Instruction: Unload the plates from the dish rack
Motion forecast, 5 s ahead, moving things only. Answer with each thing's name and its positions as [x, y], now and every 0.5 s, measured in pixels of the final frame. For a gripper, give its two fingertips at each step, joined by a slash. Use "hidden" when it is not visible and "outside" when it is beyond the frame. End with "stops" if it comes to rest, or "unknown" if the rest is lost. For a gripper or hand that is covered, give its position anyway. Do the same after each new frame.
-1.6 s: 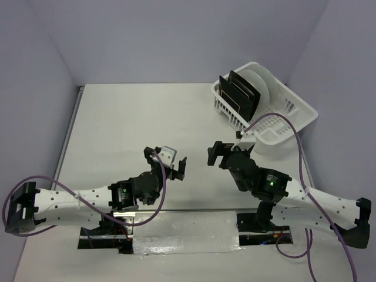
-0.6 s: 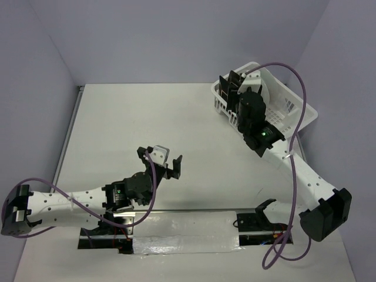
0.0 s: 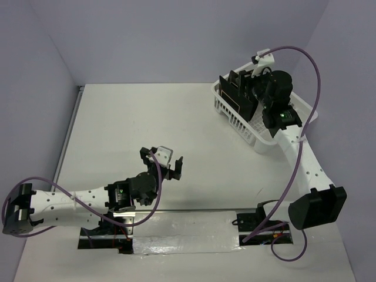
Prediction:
black square plate with teal centre: [236, 99] [236, 99] [236, 99] [236, 99] [236, 99] [235, 99] [235, 98] [236, 90] [239, 76] [223, 65] [176, 91]
robot's left gripper: [160, 147]/[182, 156] [162, 148]/[183, 157] [165, 149]/[186, 158] [165, 148]/[186, 157] [165, 148]/[186, 157] [165, 149]/[186, 158] [165, 149]/[186, 158] [165, 149]/[186, 158] [164, 148]/[185, 157] [151, 147]/[173, 153] [138, 148]/[159, 151]
robot's right gripper: [237, 79]/[251, 75] [230, 79]/[240, 75] [233, 85]/[239, 81] [231, 93]/[236, 90] [231, 98]/[233, 96] [229, 97]/[230, 96] [231, 96]/[231, 96] [231, 91]/[231, 91] [235, 77]/[235, 77] [219, 47]/[219, 47] [172, 89]/[172, 89]

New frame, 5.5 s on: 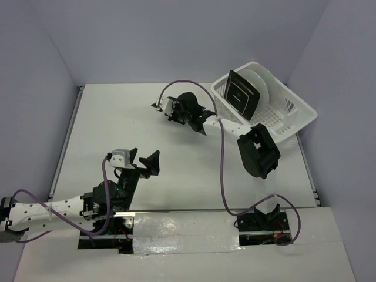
robot's left gripper: [137, 148]/[158, 150] [137, 148]/[159, 150] [138, 148]/[159, 150] [138, 148]/[159, 151] [137, 148]/[158, 150] [138, 148]/[159, 151] [145, 149]/[167, 154] [147, 149]/[169, 154] [149, 149]/[171, 155] stops
robot's right gripper: [174, 113]/[174, 113] [172, 122]/[172, 121] [175, 125]/[175, 123] [175, 128]/[176, 119] [177, 118]/[180, 108] [214, 69]/[223, 61] [241, 69]/[249, 64] [246, 75]/[253, 72] [247, 77]/[254, 74] [249, 80]/[256, 77] [247, 82]/[253, 79]

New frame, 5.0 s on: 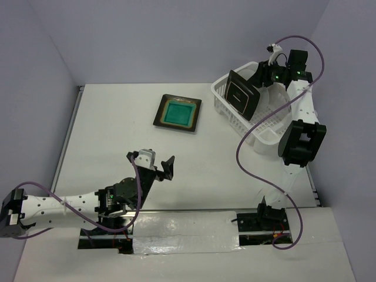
black square plate with yellow centre: [242, 95] [242, 95] [242, 95] [242, 95] [241, 95] [241, 94] [240, 93] [241, 90] [241, 87] [223, 82] [204, 77]
robot's right gripper: [247, 82]/[253, 79] [245, 82]/[250, 80] [239, 84]/[244, 82] [239, 86]/[241, 85] [239, 86]/[240, 86] [238, 85]/[239, 85] [238, 84]/[238, 84] [240, 80]/[240, 80] [241, 77]/[241, 77] [244, 61]/[245, 61] [228, 54]/[229, 54]

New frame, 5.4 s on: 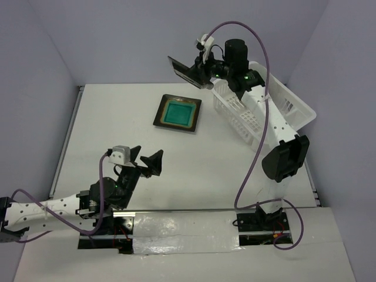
black square plate with yellow centre: [190, 73] [185, 84] [180, 95] [179, 102] [177, 107] [177, 111] stops
robot's left gripper: [140, 146]/[162, 149] [136, 147]/[157, 149] [133, 147]/[153, 149] [130, 149]/[150, 150] [133, 149]/[153, 151] stops
robot's right gripper: [187, 72]/[187, 72] [176, 92]/[176, 91] [174, 103]/[174, 103] [173, 113]/[173, 112] [171, 119]/[171, 118] [172, 122]/[172, 121] [173, 125]/[173, 125] [172, 123]/[173, 118] [174, 126]/[175, 116] [175, 128]/[177, 118] [175, 111]/[181, 100]

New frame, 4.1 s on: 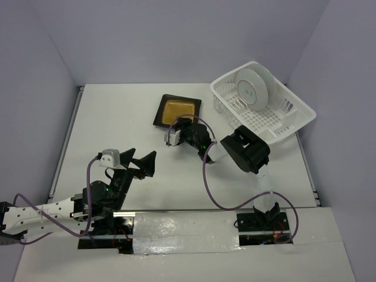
robot's left gripper: [135, 148]/[155, 151] [133, 148]/[153, 151] [134, 148]/[154, 151] [142, 149]/[163, 153] [151, 149]/[172, 155] stops
robot's right gripper: [175, 128]/[176, 118] [174, 127]/[176, 117] [181, 85]/[190, 76] [248, 63]/[257, 60] [254, 74]/[263, 72] [255, 79]/[264, 76] [254, 79]/[260, 77] [252, 81]/[254, 81] [252, 82]/[253, 81] [253, 81]/[254, 81] [255, 79]/[256, 79]

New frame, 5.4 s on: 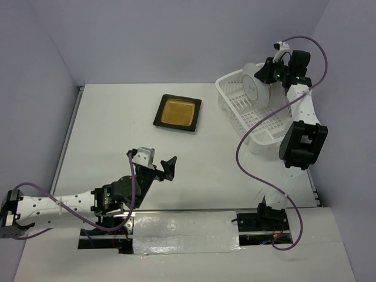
round red and teal plate with white underside: [256, 85] [261, 71] [237, 67] [179, 100] [178, 140] [168, 151] [163, 156] [163, 161] stops
robot's left gripper: [154, 149]/[175, 156] [153, 149]/[175, 156] [142, 146]/[164, 151] [117, 146]/[135, 143] [108, 150]/[124, 143] [107, 151]/[124, 146] [106, 150]/[123, 145] [107, 150]/[123, 145] [107, 150]/[125, 146] [145, 151]/[167, 159] [169, 147]/[188, 157]
robot's right gripper: [256, 74]/[257, 74] [263, 62]/[263, 62] [240, 51]/[240, 51] [172, 101]/[172, 101] [168, 154]/[168, 153] [157, 165]/[157, 164] [151, 171]/[151, 169] [149, 182]/[151, 176] [150, 182]/[153, 172] [209, 74]/[220, 70] [260, 59]/[270, 59]

